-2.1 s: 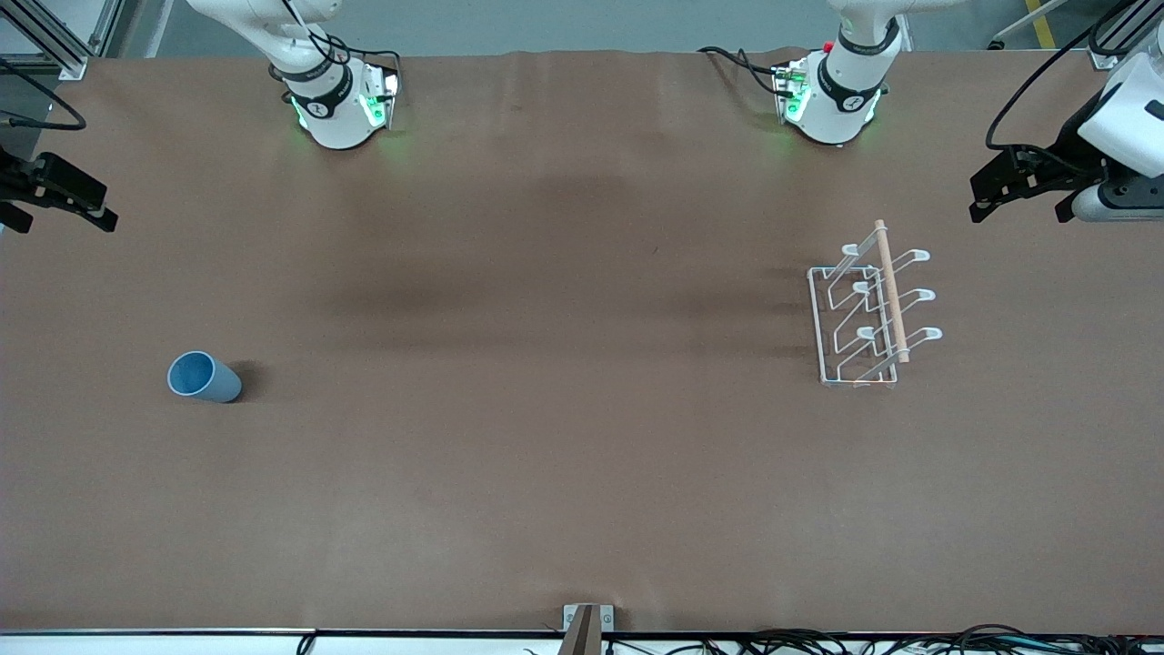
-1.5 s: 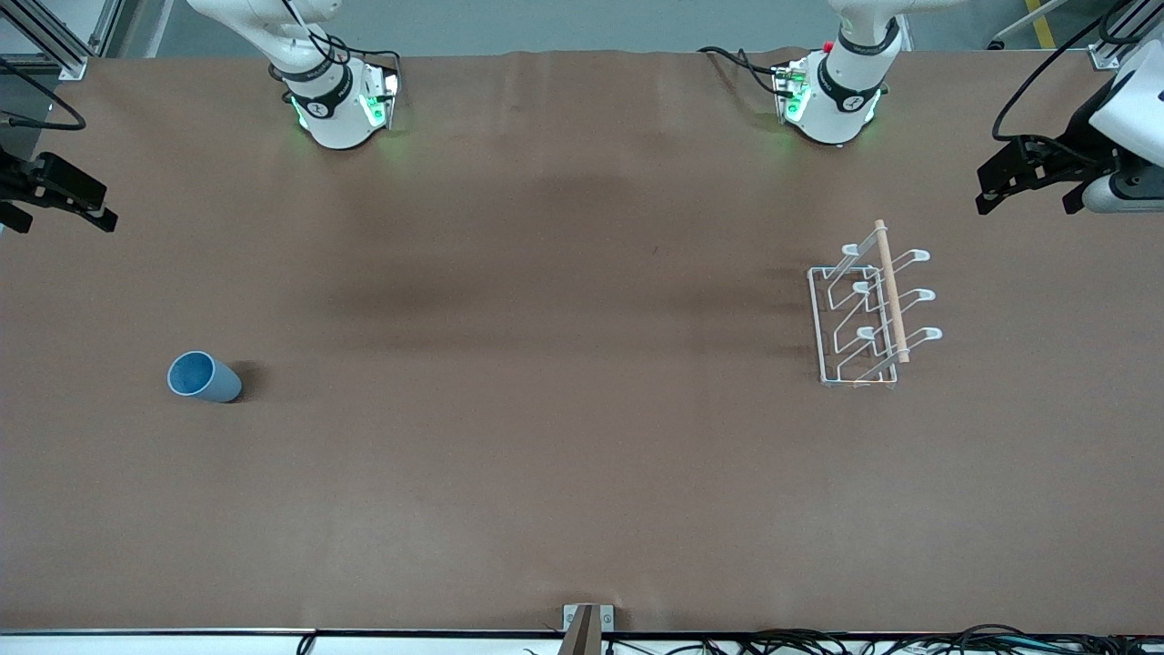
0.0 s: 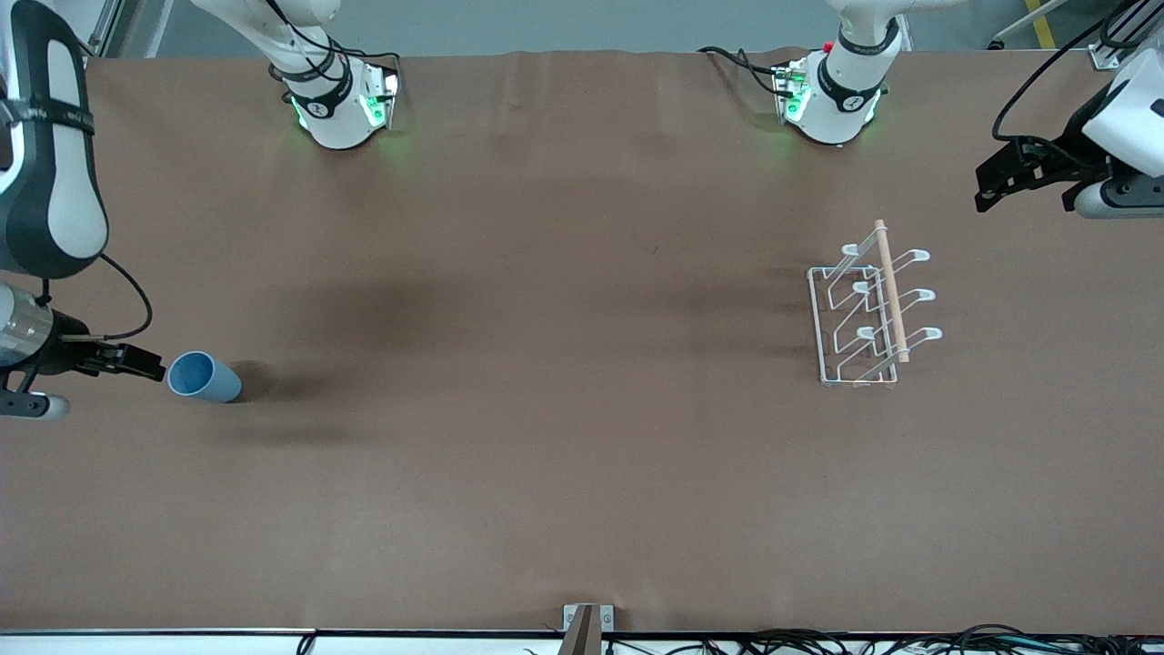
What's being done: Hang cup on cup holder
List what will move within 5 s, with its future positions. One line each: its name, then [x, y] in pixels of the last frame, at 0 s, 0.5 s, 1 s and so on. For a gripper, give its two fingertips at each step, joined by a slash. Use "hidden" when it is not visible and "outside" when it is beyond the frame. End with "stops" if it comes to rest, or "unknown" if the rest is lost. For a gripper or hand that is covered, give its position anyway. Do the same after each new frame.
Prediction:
blue cup: [204, 377] [204, 377] [205, 377] [207, 377] [210, 377] [251, 357] [312, 326] [397, 279] [448, 234] [479, 192] [491, 173]
robot's left gripper: [982, 205]/[1063, 204] [981, 208]/[1061, 207] [991, 206]/[1073, 204] [998, 204]/[1081, 202] [1000, 204]/[1082, 201] [1000, 203]/[1083, 201] [997, 202]/[1080, 201] [807, 148]/[882, 175] [638, 105]/[695, 153] [549, 106]/[586, 165] [505, 117]/[533, 176]
robot's right gripper: [96, 368]/[156, 373] [104, 373]/[158, 379] [128, 369]/[178, 374] [150, 368]/[190, 373] [180, 371]/[183, 371] [182, 367]/[184, 368] [262, 326]/[264, 326] [375, 285]/[377, 284] [424, 237]/[426, 236] [452, 200]/[453, 198] [466, 189]/[467, 187]

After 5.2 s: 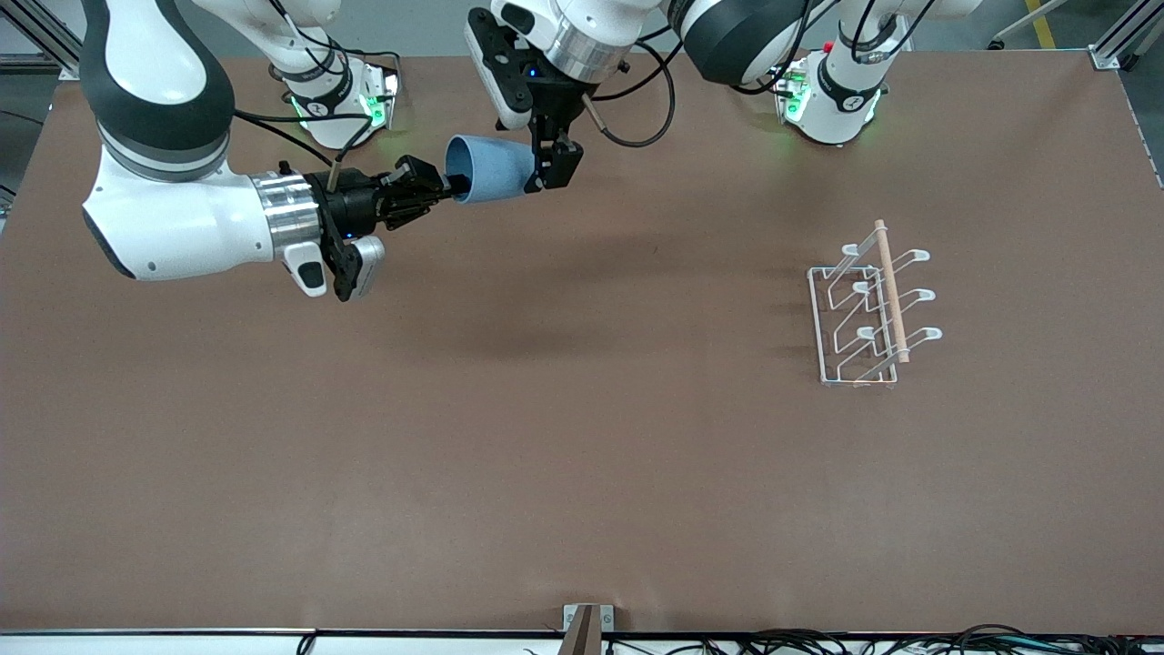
blue cup: [493, 169] [492, 164] [491, 165] [506, 182] [589, 235] [725, 275] [851, 289] [915, 303] [912, 315] [902, 322] [880, 332]
robot's left gripper: [501, 131]/[528, 188] [488, 141]/[513, 199] [481, 156]/[500, 201] [500, 172]/[519, 216] [583, 225]/[607, 265] [723, 259]/[746, 298] [870, 275]/[891, 317] [928, 283]/[945, 327] [918, 304]/[926, 347] [914, 304]/[920, 346] [903, 306]/[911, 350]
robot's right gripper: [466, 184]/[467, 182] [466, 174]/[467, 172] [463, 178]/[464, 176] [458, 182]/[466, 167] [346, 251]/[377, 224] [256, 281]/[308, 257] [254, 290]/[315, 267] [146, 293]/[221, 278] [36, 233]/[117, 227] outside/[80, 206] outside/[82, 208]

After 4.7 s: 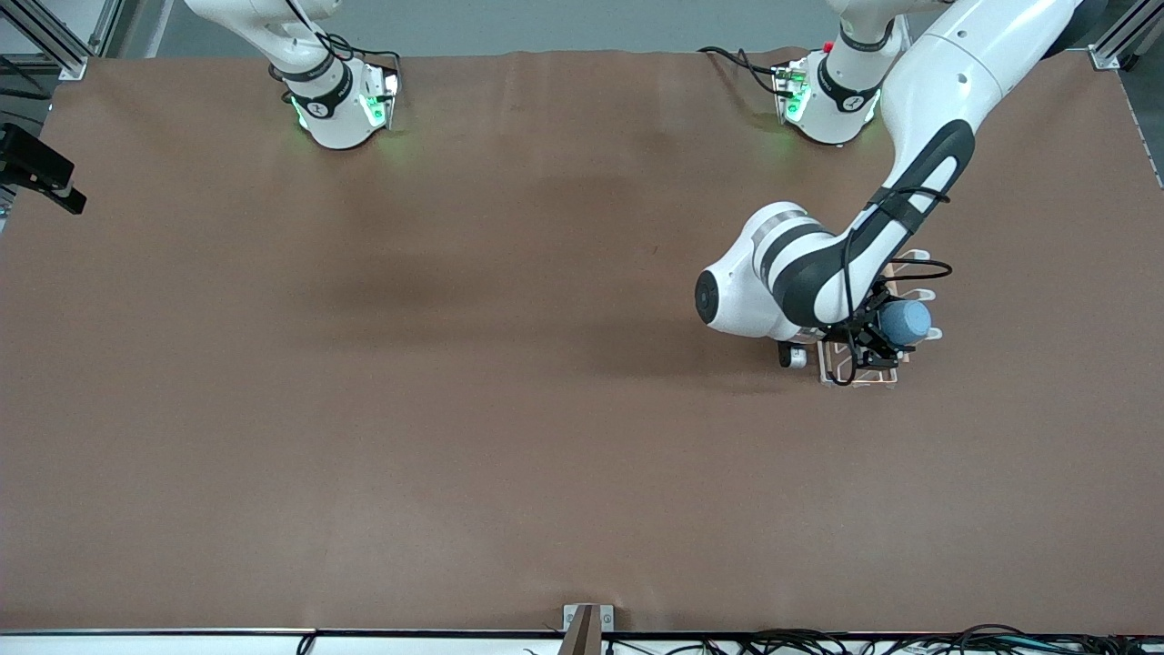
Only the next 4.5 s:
blue cup: [898, 324] [870, 336] hidden hidden [846, 342] stops
robot's left gripper: [908, 305]/[915, 347] [900, 301]/[911, 353] [922, 314]/[956, 366] [882, 344]/[946, 376] [860, 346]/[933, 351] [913, 323]/[996, 321] [949, 262]/[1033, 254] [956, 202]/[1037, 197] [957, 187]/[1036, 181] [978, 190]/[1057, 185]

